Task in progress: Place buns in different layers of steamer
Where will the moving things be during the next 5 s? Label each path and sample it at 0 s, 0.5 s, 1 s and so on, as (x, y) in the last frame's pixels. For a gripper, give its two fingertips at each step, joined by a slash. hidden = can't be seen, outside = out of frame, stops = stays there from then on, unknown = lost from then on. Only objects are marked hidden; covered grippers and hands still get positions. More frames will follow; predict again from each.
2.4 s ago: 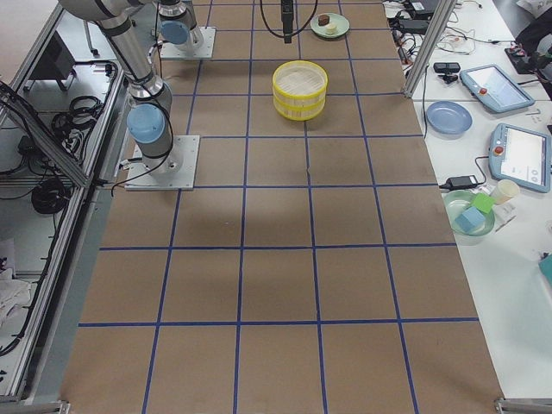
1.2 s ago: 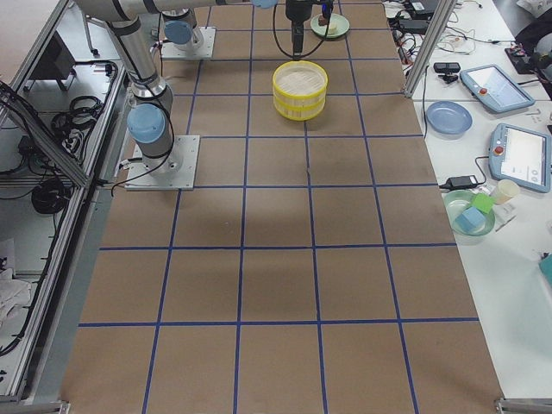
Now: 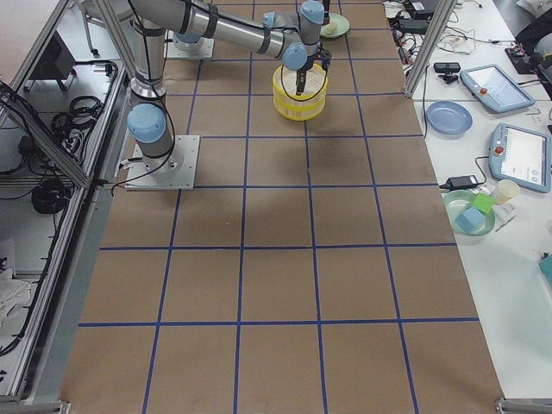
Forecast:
yellow steamer layer with white liner: (300, 84) (300, 84) (300, 84) (298, 85) (292, 89) (287, 92) (284, 95) (281, 96) (279, 97) (279, 97) (288, 88)
robot's left gripper: (326, 9)/(326, 18) (331, 18)/(331, 28) (332, 22)/(331, 30) (332, 27)/(332, 28) (333, 16)/(333, 17) (332, 16)/(332, 17) (326, 33)/(327, 34) (307, 61)/(308, 62) (300, 66)/(302, 71) (302, 59)/(305, 69) (317, 37)/(317, 48)
robot's right gripper: (298, 86)/(298, 97) (301, 80)/(301, 93) (304, 85)/(305, 97) (302, 94)/(303, 102) (301, 89)/(301, 91) (296, 93)/(296, 94) (292, 116)/(293, 118) (289, 117)/(290, 118) (288, 117)/(289, 118) (288, 116)/(288, 118) (293, 108)/(293, 109)

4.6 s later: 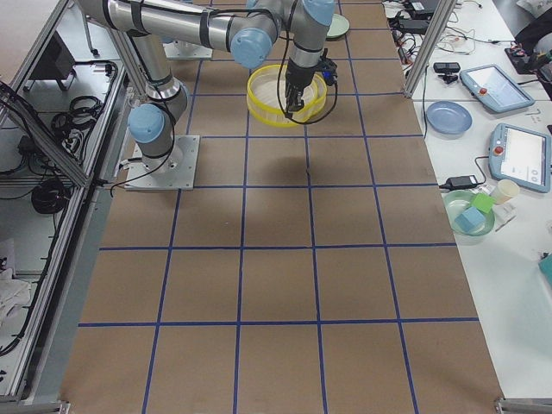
yellow steamer layer with white liner: (279, 97) (290, 87) (301, 77) (304, 78) (303, 79) (302, 80) (301, 80) stops
robot's left gripper: (303, 57)/(306, 67) (318, 34)/(319, 45) (324, 13)/(323, 24) (325, 9)/(324, 19) (324, 13)/(323, 23) (325, 14)/(323, 24) (325, 15)/(323, 25) (325, 21)/(324, 24) (330, 14)/(330, 16) (334, 16)/(334, 17) (328, 27)/(329, 27)
robot's right gripper: (288, 116)/(288, 118) (294, 104)/(295, 106) (302, 88)/(302, 89) (304, 92)/(304, 93) (304, 93)/(304, 94) (306, 95)/(306, 96) (303, 98)/(304, 99) (301, 97)/(302, 101) (302, 64)/(304, 79) (296, 41)/(298, 59) (293, 43)/(295, 61)

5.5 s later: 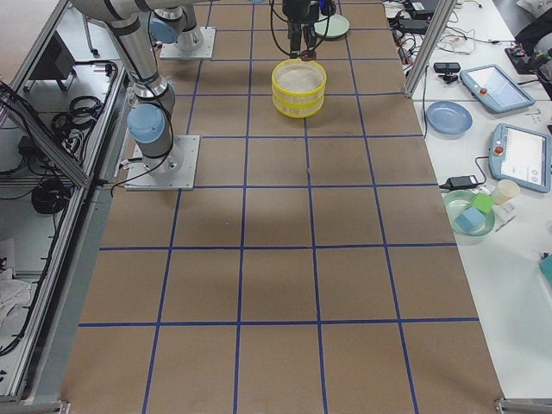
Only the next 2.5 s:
brown bun: (309, 54) (307, 62) (305, 70) stops
robot's left gripper: (310, 56)/(310, 57) (304, 61)/(307, 65) (306, 53)/(311, 60) (319, 25)/(322, 34) outside/(313, 1) outside

